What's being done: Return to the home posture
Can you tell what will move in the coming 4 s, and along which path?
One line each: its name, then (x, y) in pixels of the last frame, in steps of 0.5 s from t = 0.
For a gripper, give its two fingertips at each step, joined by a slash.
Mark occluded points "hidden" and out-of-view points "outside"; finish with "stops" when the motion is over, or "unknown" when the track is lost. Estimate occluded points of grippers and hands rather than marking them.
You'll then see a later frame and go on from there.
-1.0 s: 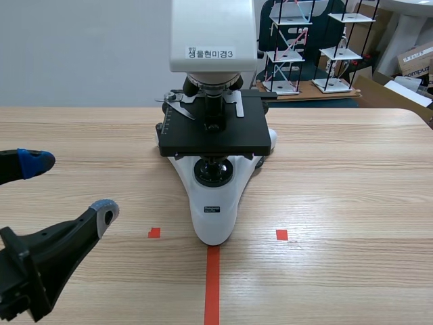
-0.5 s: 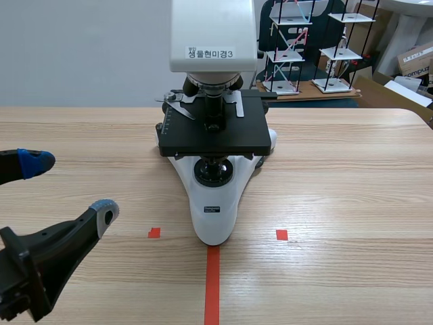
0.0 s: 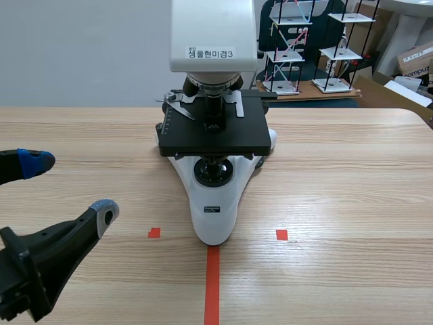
right gripper: outside outside (381, 31)/(358, 40) (411, 124)/(365, 146) (421, 160)/(367, 190) stops

